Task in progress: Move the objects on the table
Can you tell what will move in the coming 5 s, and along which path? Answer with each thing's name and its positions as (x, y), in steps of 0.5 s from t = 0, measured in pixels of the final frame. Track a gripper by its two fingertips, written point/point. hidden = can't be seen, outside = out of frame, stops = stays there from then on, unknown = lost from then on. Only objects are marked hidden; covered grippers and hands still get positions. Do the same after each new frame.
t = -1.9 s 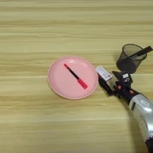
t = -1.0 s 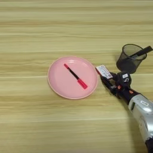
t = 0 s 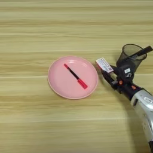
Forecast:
small white and red box: (104, 66) (95, 68) (93, 69) (87, 76) stops
black robot gripper: (101, 70)/(109, 65) (92, 72)/(100, 67) (90, 73)/(98, 68) (88, 72)/(101, 65) (93, 67)/(112, 58) (102, 67)/(123, 62) (108, 72)/(127, 68) (112, 75)/(131, 74) (113, 76)/(133, 74) (117, 76)/(138, 74) (116, 72)/(136, 70)

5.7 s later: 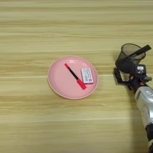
black mesh pen holder: (130, 58) (130, 58) (130, 58) (130, 58) (130, 58) (130, 60) (126, 64) (123, 68) (120, 70) (120, 70) (119, 70)
black marker: (136, 54) (136, 54) (136, 54) (136, 54) (136, 54) (136, 55) (132, 59) (128, 63) (126, 65) (125, 65) (125, 65)
black robot gripper: (115, 68)/(135, 65) (115, 66)/(135, 63) (116, 64)/(136, 62) (116, 62)/(136, 59) (117, 60)/(136, 57) (117, 61)/(136, 58) (113, 66)/(132, 63) (109, 71)/(129, 68) (106, 75)/(127, 72) (107, 78)/(127, 76) (107, 82)/(127, 79)

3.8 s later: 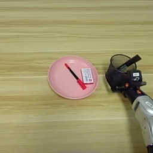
black mesh pen holder: (121, 70) (120, 70) (119, 70) (120, 70) (122, 69) (123, 69) stops
black marker: (126, 65) (126, 65) (125, 65) (125, 65) (128, 64) (129, 63) stops
black robot gripper: (106, 74)/(126, 71) (106, 77)/(127, 74) (107, 80)/(127, 78) (109, 83)/(130, 81) (114, 84)/(136, 82) (121, 85)/(143, 84) (129, 84)/(150, 83) (136, 81)/(152, 81) (141, 76)/(152, 77) (147, 69)/(152, 70) (150, 55)/(152, 57)

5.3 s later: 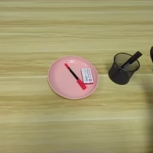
black marker: (129, 62) (129, 62) (129, 62) (129, 62) (129, 62) (129, 62) (128, 61) (128, 61) (130, 58) (133, 54) (134, 46)
black robot gripper: (152, 46)/(152, 49) (136, 47)/(149, 50) (125, 48)/(144, 50) (124, 48)/(142, 51) (125, 48)/(142, 53) (125, 48)/(140, 52) (127, 49)/(137, 52) (130, 49)/(137, 50) (132, 46)/(138, 47) (137, 40)/(143, 41) (140, 30)/(147, 30)

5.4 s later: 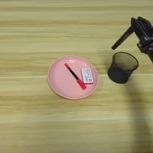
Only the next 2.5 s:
black marker: (126, 34) (97, 44) (73, 61) (71, 65) (80, 65) (76, 64)
black robot gripper: (132, 17)/(139, 17) (99, 28)/(105, 26) (72, 47)/(76, 45) (69, 51)/(74, 49) (78, 55)/(84, 52) (78, 65)/(87, 61)

